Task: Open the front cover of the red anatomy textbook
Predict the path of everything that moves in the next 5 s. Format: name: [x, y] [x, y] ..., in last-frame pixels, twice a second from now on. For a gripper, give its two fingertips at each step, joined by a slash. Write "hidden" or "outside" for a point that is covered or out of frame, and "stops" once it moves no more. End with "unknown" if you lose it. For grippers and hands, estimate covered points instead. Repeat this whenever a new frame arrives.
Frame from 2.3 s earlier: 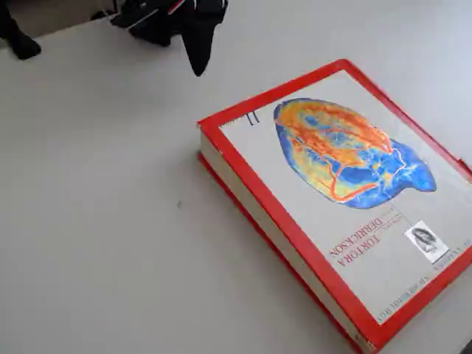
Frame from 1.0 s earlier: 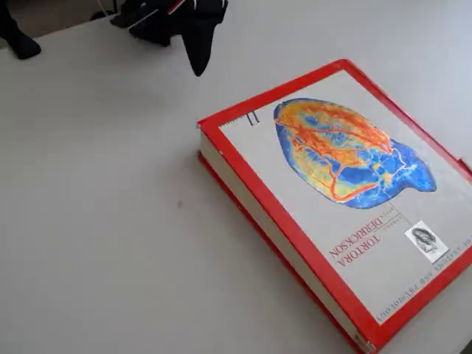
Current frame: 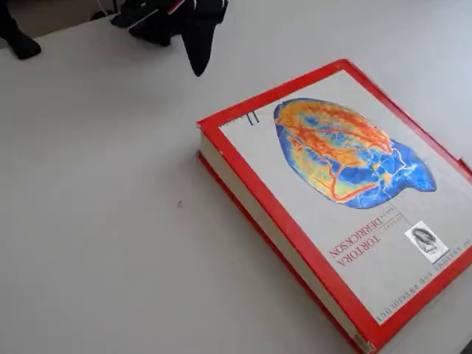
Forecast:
red anatomy textbook front cover: [350, 186] [350, 186] [350, 186] [350, 186] [350, 186] [350, 186] [352, 182] [355, 179] [364, 159] [383, 115] [404, 88]
black robot gripper: [197, 74]/[200, 75] [202, 78]/[205, 79] [207, 82]/[211, 82] [213, 87]/[218, 87] [222, 99]/[232, 99] [230, 111]/[246, 111] [233, 107]/[249, 108] [235, 102]/[253, 105] [251, 83]/[270, 84] [287, 45]/[310, 38] outside

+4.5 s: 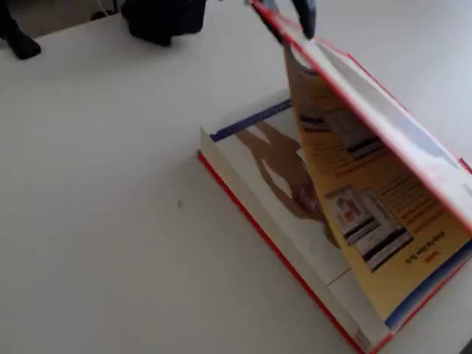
red anatomy textbook front cover: [383, 115] [404, 88] [425, 61] [405, 96] [374, 146] [350, 186] [350, 186] [350, 186] [357, 173] [395, 109] [426, 61]
black robot gripper: [287, 45]/[310, 38] outside outside outside outside [247, 50]/[307, 49] [237, 74]/[292, 75] [228, 98]/[277, 101] [221, 117]/[265, 122] outside outside

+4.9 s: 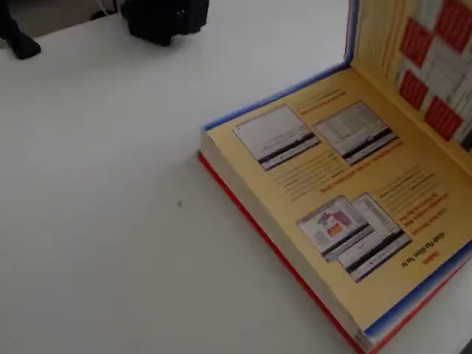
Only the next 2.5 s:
red anatomy textbook front cover: [425, 58] [429, 77] [431, 89] stops

